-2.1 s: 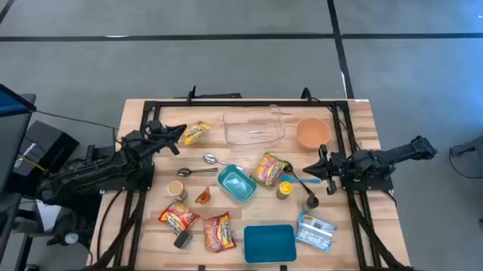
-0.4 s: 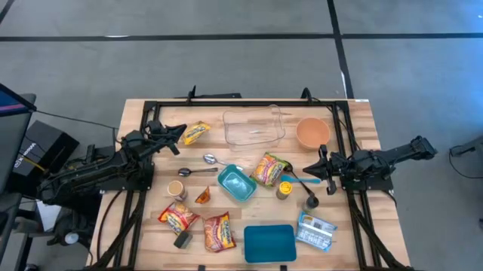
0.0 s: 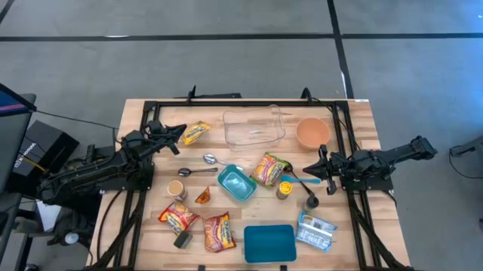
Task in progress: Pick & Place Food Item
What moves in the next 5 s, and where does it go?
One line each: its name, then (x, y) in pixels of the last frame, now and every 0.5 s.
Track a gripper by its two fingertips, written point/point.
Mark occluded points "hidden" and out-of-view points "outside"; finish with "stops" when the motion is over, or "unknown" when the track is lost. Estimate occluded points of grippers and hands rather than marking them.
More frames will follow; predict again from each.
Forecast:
robot's left gripper: (187, 125)/(187, 125) (187, 125)/(187, 125) (187, 125)/(187, 126) (187, 125)/(187, 125) (187, 125)/(187, 125) (187, 125)/(187, 126) (187, 125)/(187, 126) (187, 125)/(187, 125) (178, 116)/(178, 116) (172, 113)/(172, 113) (172, 113)/(172, 113)
robot's right gripper: (303, 170)/(303, 170) (303, 170)/(303, 170) (303, 170)/(303, 170) (303, 170)/(303, 170) (303, 170)/(303, 170) (305, 167)/(305, 167) (326, 149)/(326, 149) (347, 137)/(347, 137) (350, 132)/(350, 132) (334, 136)/(334, 136) (316, 147)/(316, 147)

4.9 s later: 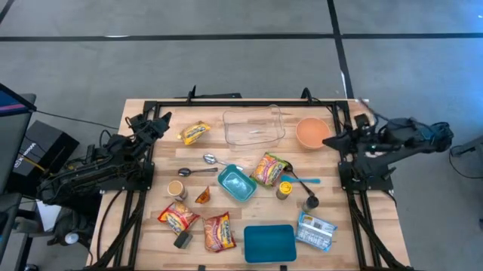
robot's right gripper: (321, 143)/(321, 143) (307, 162)/(307, 162) (303, 174)/(303, 174) (293, 175)/(293, 175) (300, 180)/(300, 180) (300, 180)/(300, 180) (299, 181)/(299, 181) (298, 181)/(298, 181) (299, 184)/(299, 184) (299, 182)/(299, 182) (297, 180)/(298, 177)

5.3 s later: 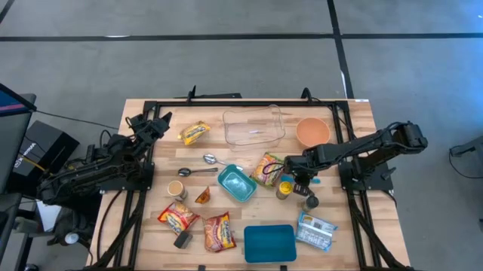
teal plastic spoon: (300, 179) (300, 179) (300, 179) (301, 179) (302, 179) (302, 177) (302, 174) (297, 165) (288, 154) (279, 145) (269, 146)
robot's left gripper: (173, 113)/(173, 113) (173, 113)/(173, 113) (173, 113)/(173, 113) (173, 113)/(173, 113) (173, 113)/(173, 113) (173, 113)/(173, 113) (173, 113)/(173, 113) (173, 113)/(173, 113) (172, 112)/(171, 112) (170, 109)/(170, 109) (213, 124)/(213, 124)
robot's right gripper: (297, 181)/(298, 176) (297, 182)/(298, 178) (297, 182)/(298, 178) (298, 181)/(298, 179) (299, 180)/(299, 179) (300, 178)/(300, 177) (299, 176)/(300, 175) (294, 166)/(295, 165) (285, 152)/(285, 151) (276, 145)/(277, 144) (269, 147)/(269, 147)

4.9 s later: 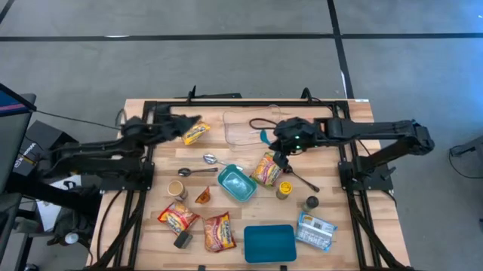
teal plastic spoon: (272, 145) (267, 148) (265, 145) (265, 144) (265, 145) (265, 145) (266, 146) (266, 147) (263, 150) (261, 153) (256, 156)
robot's left gripper: (204, 119)/(204, 119) (232, 142)/(232, 142) (243, 147)/(243, 147) (249, 138)/(249, 138) (248, 135)/(250, 137) (257, 135)/(260, 137) (259, 135)/(261, 137) (258, 135)/(259, 135) (259, 135)/(259, 135) (258, 134)/(258, 134) (244, 141)/(244, 141)
robot's right gripper: (269, 147)/(270, 146) (264, 149)/(264, 149) (263, 144)/(263, 143) (263, 144)/(264, 143) (263, 144)/(264, 143) (263, 145)/(264, 144) (265, 146)/(266, 145) (265, 146)/(266, 144) (265, 149)/(270, 142) (275, 148)/(279, 140) (279, 146)/(282, 140)

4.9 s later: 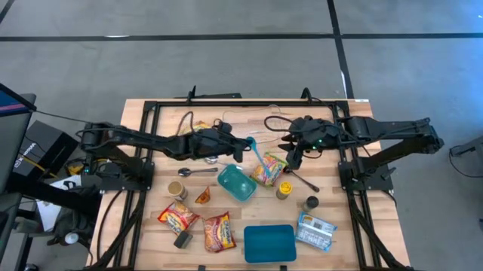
teal plastic spoon: (259, 155) (243, 159) (234, 164) (236, 170) (236, 175) (236, 177) stops
robot's left gripper: (251, 141)/(251, 141) (228, 143)/(228, 143) (230, 150)/(231, 150) (232, 155)/(232, 156) (231, 160)/(231, 161) (230, 163)/(231, 163) (231, 166)/(232, 166) (231, 165)/(231, 166) (230, 164)/(232, 165) (228, 164)/(232, 166) (226, 161)/(230, 163)

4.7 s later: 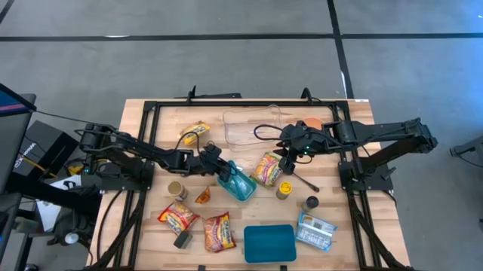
robot's left gripper: (228, 164)/(232, 166) (224, 157)/(227, 159) (224, 147)/(227, 148) (230, 146)/(231, 148) (231, 150)/(231, 152) stops
robot's right gripper: (274, 151)/(277, 146) (274, 151)/(277, 146) (274, 151)/(277, 145) (275, 151)/(277, 145) (276, 151)/(279, 146) (289, 158)/(292, 153) (292, 172)/(295, 167) (293, 179)/(296, 174) (294, 182)/(298, 179) (292, 188)/(297, 185) (289, 191)/(293, 186)

